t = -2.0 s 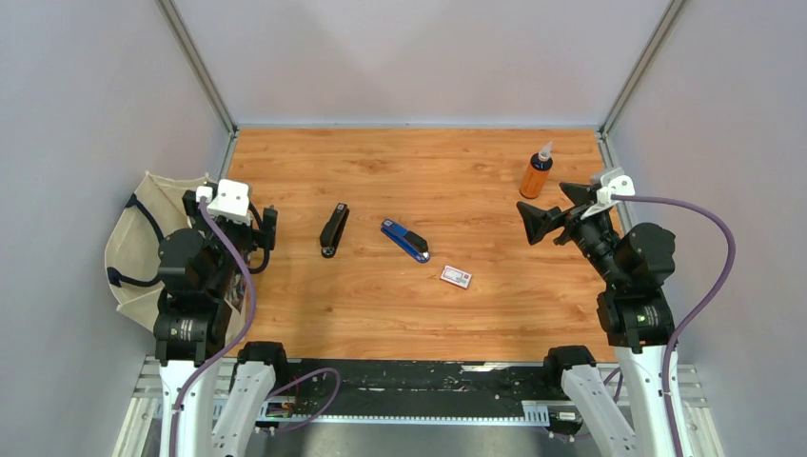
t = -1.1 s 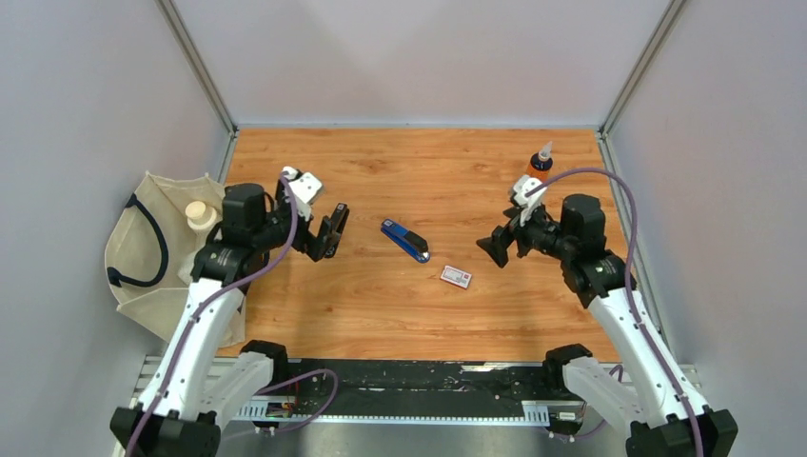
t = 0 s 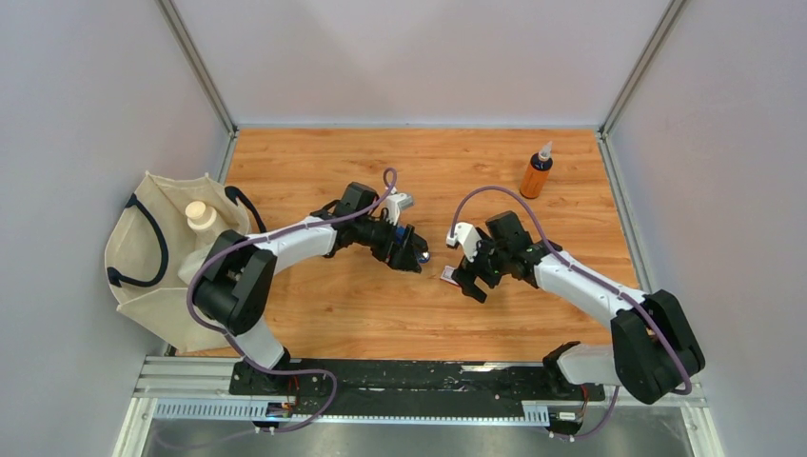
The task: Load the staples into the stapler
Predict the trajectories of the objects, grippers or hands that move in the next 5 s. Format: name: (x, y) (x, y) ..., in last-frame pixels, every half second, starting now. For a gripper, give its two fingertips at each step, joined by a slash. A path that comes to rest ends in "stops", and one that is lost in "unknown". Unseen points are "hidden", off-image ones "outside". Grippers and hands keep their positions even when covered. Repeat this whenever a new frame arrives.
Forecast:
blue stapler: (405, 240) (405, 240) (405, 240) (405, 240) (405, 242) (406, 244) (412, 241) (418, 240) (416, 248) (412, 253) (412, 257)
robot's left gripper: (405, 259)/(421, 270) (402, 252)/(421, 264) (408, 206)/(415, 237) (413, 225)/(403, 256) (418, 238)/(409, 259) (417, 241)/(414, 251) (420, 235)/(419, 245) (424, 232)/(424, 243) (424, 242)/(424, 252) (422, 245)/(421, 255) (420, 248)/(420, 258)
robot's right gripper: (463, 292)/(477, 263) (463, 292)/(477, 263) (465, 286)/(480, 255) (475, 275)/(494, 246) (477, 272)/(497, 243) (478, 270)/(498, 241) (468, 269)/(485, 240) (445, 253)/(453, 231) (434, 254)/(440, 230) (431, 260)/(435, 235) (429, 265)/(433, 237)

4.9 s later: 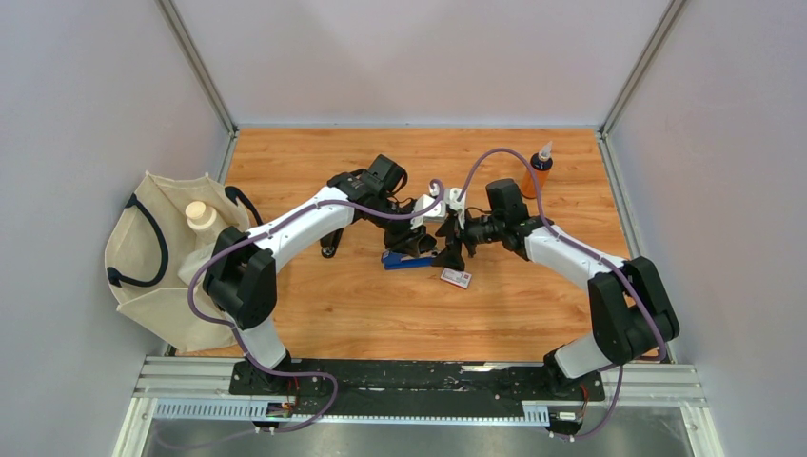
blue stapler: (412, 256) (412, 259) (412, 259) (411, 256) (410, 253) (407, 238) (402, 216) (396, 208) (394, 203) (395, 202) (360, 202)
robot's left gripper: (421, 247)/(421, 257) (420, 249)/(420, 258) (421, 250)/(421, 259) (422, 247)/(422, 256) (420, 244)/(420, 253) (412, 222)/(413, 229) (390, 181)/(393, 187) (367, 168)/(370, 171) (360, 168)/(362, 168) (360, 168)/(361, 166) (341, 157)/(343, 154)
robot's right gripper: (430, 263)/(433, 236) (428, 266)/(431, 238) (426, 264)/(429, 240) (425, 258)/(425, 255) (425, 259)/(425, 255) (423, 248)/(424, 245) (428, 232)/(429, 228) (428, 227)/(429, 224) (431, 223)/(433, 220) (434, 216)/(436, 214) (429, 228)/(433, 215)

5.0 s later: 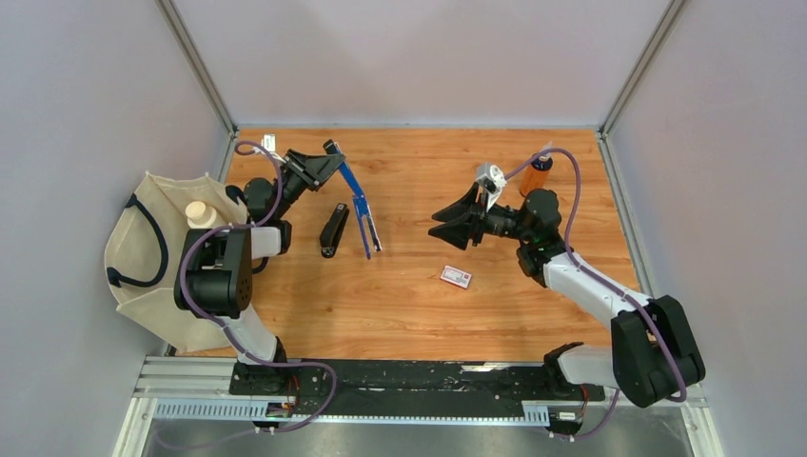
blue stapler: (358, 202) (384, 212) (401, 223) (403, 227) (403, 227) (404, 227) (406, 229) (408, 213) (403, 217) (411, 230) (416, 225)
robot's left gripper: (342, 157)/(343, 154) (380, 165)/(381, 165) (401, 177)/(402, 177) (407, 180)/(408, 180) (407, 180)/(408, 181) (405, 179)/(406, 179) (389, 169)/(390, 165) (344, 151)/(345, 145) (324, 152)/(334, 146) (312, 169)/(329, 165) (311, 178)/(329, 174)
robot's right gripper: (429, 229)/(432, 215) (415, 237)/(419, 215) (409, 242)/(413, 222) (404, 238)/(406, 225) (403, 234)/(404, 229) (404, 234)/(405, 229) (406, 236)/(407, 231) (408, 216)/(412, 212) (403, 218)/(409, 213) (410, 232)/(416, 228) (415, 225)/(421, 222)

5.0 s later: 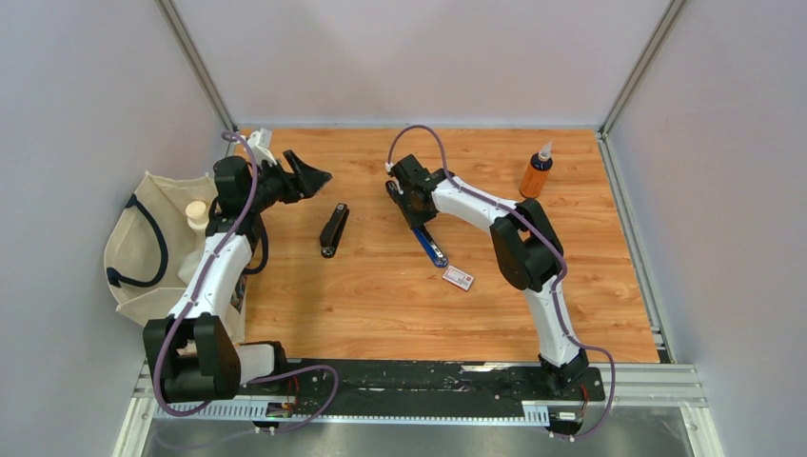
black stapler: (334, 230) (334, 230) (334, 230) (334, 230) (334, 230) (338, 230) (348, 230) (359, 230) stops
robot's left gripper: (311, 178)/(329, 174) (311, 180)/(330, 176) (309, 179)/(330, 179) (313, 207)/(334, 210) (320, 226)/(340, 227) (334, 238)/(353, 240) (356, 245)/(374, 248) (368, 234)/(384, 238) (362, 198)/(371, 222) (362, 220)/(359, 248) (373, 220)/(365, 246)
robot's right gripper: (415, 225)/(421, 222) (413, 224)/(419, 221) (406, 222)/(426, 214) (418, 205)/(442, 182) (435, 236)/(452, 209) (438, 239)/(454, 213) (439, 242)/(455, 215) (442, 244)/(457, 217) (442, 245)/(457, 217) (451, 239)/(466, 211) (454, 237)/(471, 210)

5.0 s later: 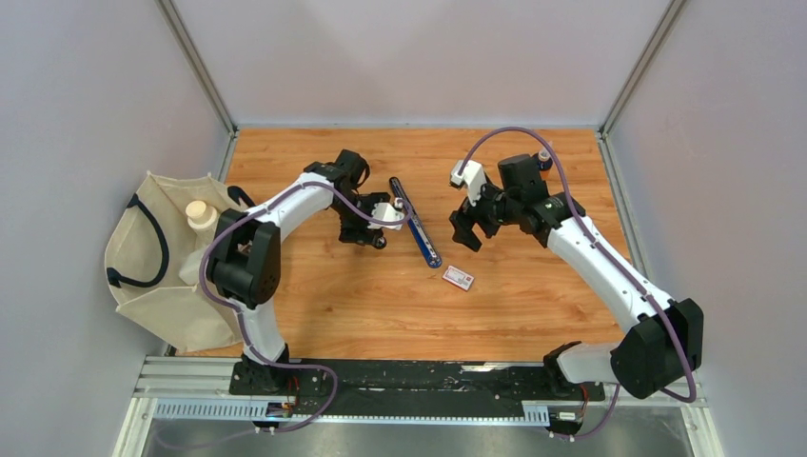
black stapler: (363, 230) (363, 230) (362, 231) (364, 234) (376, 242) (375, 265) (378, 271) (379, 271) (376, 259) (371, 245) (366, 231)
robot's left gripper: (373, 219)/(365, 245) (375, 224)/(369, 241) (373, 226)/(370, 236) (375, 227)/(374, 236) (377, 234)/(378, 244) (376, 256)/(377, 265) (377, 264)/(378, 273) (379, 259)/(379, 268) (375, 247)/(376, 255) (374, 236)/(376, 244) (354, 196)/(357, 203)
robot's right gripper: (454, 238)/(471, 210) (456, 238)/(472, 210) (456, 238)/(472, 210) (456, 241)/(472, 212) (429, 256)/(434, 228) (393, 266)/(393, 242) (387, 267)/(386, 244) (391, 263)/(391, 243) (390, 268)/(389, 257) stops

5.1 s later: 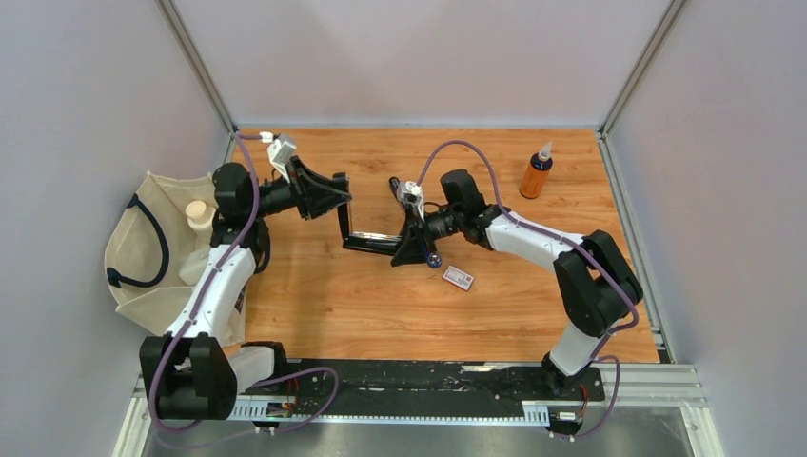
black stapler: (364, 227) (354, 206) (333, 197) (312, 194) (344, 217) (360, 234) (367, 240) (367, 239) (367, 238) (367, 232) (369, 221)
robot's left gripper: (346, 188)/(350, 194) (319, 166)/(322, 167) (312, 157)/(313, 158) (280, 140)/(283, 141) (335, 164)/(337, 168) (362, 181)/(363, 186) (371, 186)/(371, 191) (370, 184)/(370, 189) (370, 184)/(370, 189) (362, 179)/(362, 184) (347, 173)/(348, 177)
robot's right gripper: (391, 263)/(390, 253) (389, 241)/(391, 231) (382, 240)/(385, 231) (382, 256)/(384, 237) (383, 259)/(384, 238) (373, 256)/(372, 235) (365, 253)/(364, 237) (362, 253)/(362, 245) (362, 252)/(362, 247) (365, 245)/(365, 240) (373, 232)/(374, 227)

